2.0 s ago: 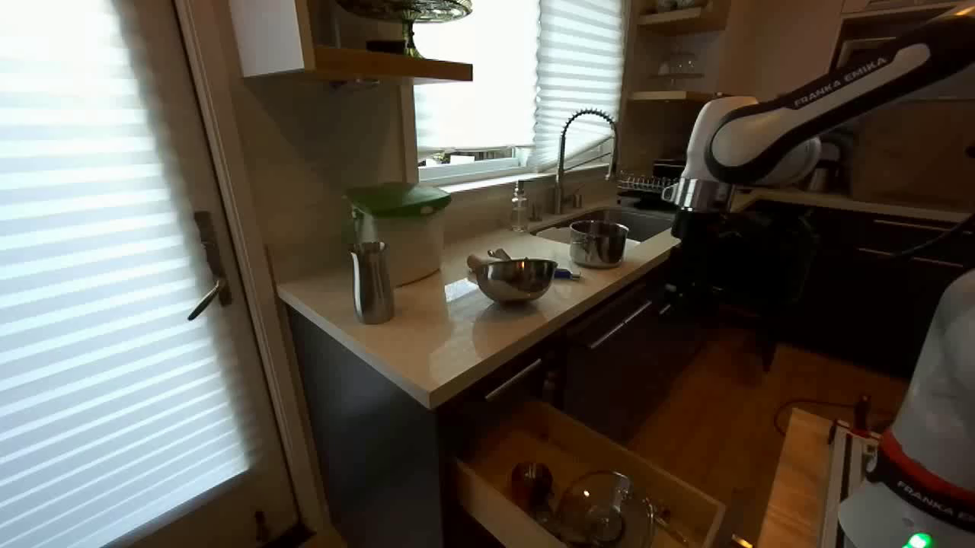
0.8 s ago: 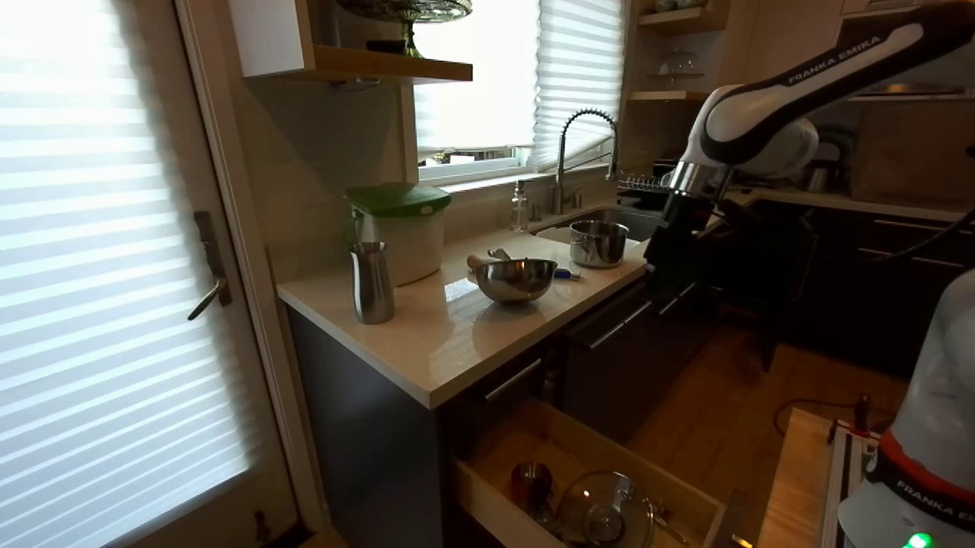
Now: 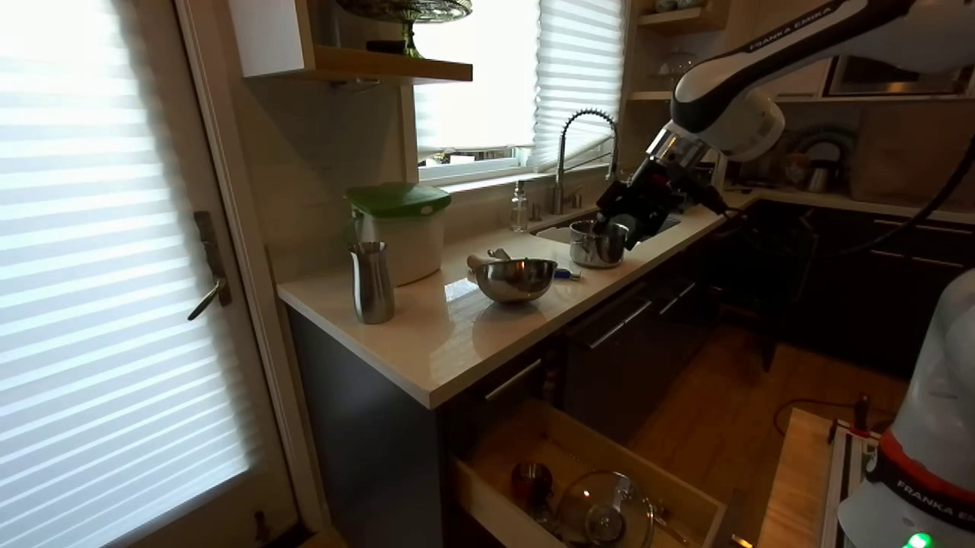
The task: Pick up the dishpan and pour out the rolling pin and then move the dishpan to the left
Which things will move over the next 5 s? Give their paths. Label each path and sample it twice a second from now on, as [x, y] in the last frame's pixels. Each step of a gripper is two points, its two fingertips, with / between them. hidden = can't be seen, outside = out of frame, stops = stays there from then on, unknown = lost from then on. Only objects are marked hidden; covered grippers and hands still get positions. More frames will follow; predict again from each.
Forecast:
steel bowl: [515, 280] [515, 280] [515, 280] [515, 280] [515, 280] [515, 280] [515, 280] [515, 280] [507, 269] [498, 258] [492, 250]
gripper: [626, 249]/[597, 235] [593, 235]/[561, 213] [594, 246]/[558, 230] [586, 247]/[550, 228] [586, 246]/[549, 227] [589, 257]/[553, 239] [576, 265]/[543, 247] [560, 274]/[541, 265] [551, 279]/[548, 278] [547, 278]/[543, 276] [532, 246]/[529, 244]

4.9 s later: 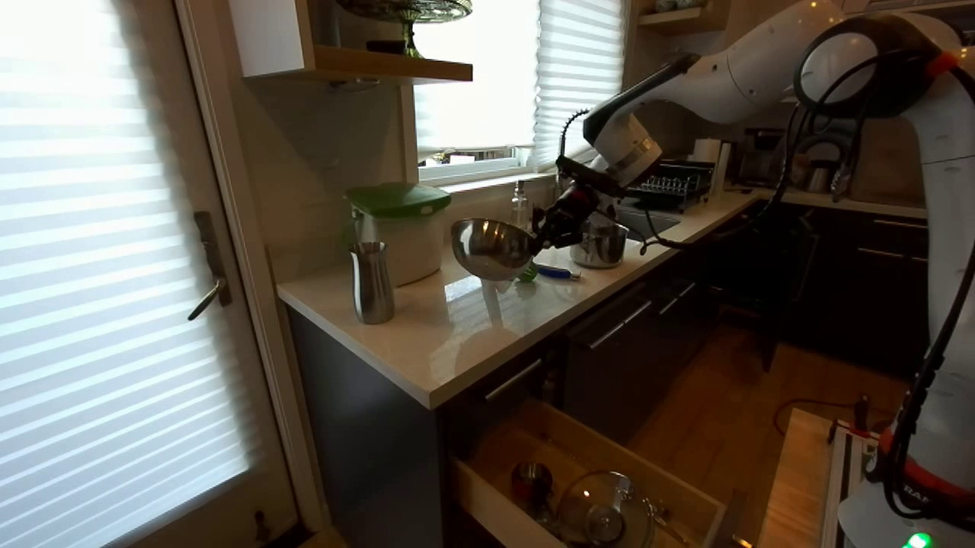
steel bowl: [492, 250] [493, 252] [494, 261] [494, 269] [492, 277] [485, 263] [478, 277] [480, 288] [472, 302] [467, 312] [461, 325]
metal whisk: hidden hidden hidden hidden hidden [472, 253] [464, 273] [464, 284] [456, 297] [448, 308] [441, 322]
gripper: [535, 255]/[532, 253] [533, 247]/[531, 245] [538, 267]/[535, 266] [540, 270]/[537, 269] [543, 269]/[539, 268] [529, 256]/[526, 254] [521, 270]/[517, 268] [536, 274]/[532, 273] [525, 292]/[521, 291] [518, 298]/[514, 297] [516, 311]/[512, 310]

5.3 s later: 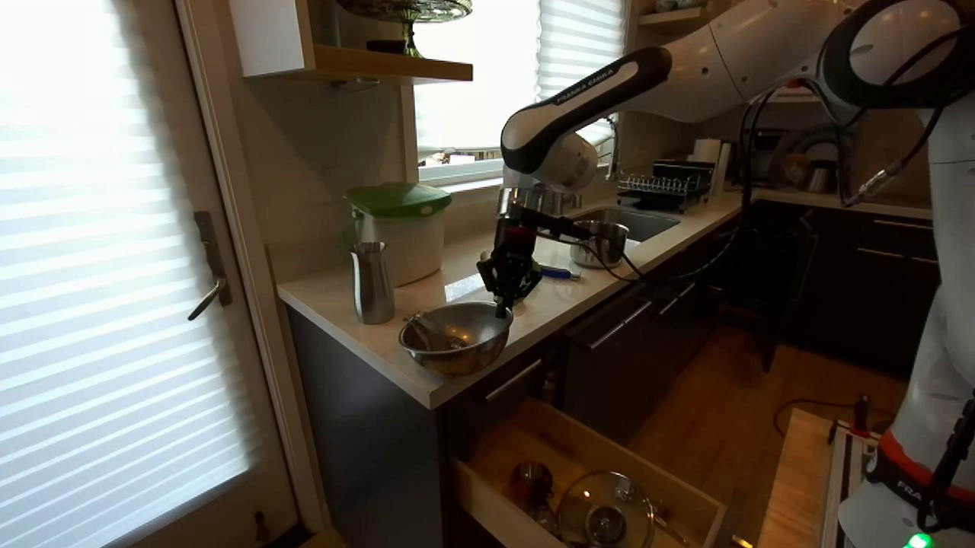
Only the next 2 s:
steel bowl: [454, 338] [440, 321] [441, 325] [444, 331] [446, 335]
metal whisk: [434, 336] [418, 319] [420, 322] [423, 326] [425, 329]
gripper: [507, 319]/[503, 318] [489, 306]/[485, 305] [492, 311]/[488, 311] [495, 313]/[486, 312] [514, 300]/[483, 295]

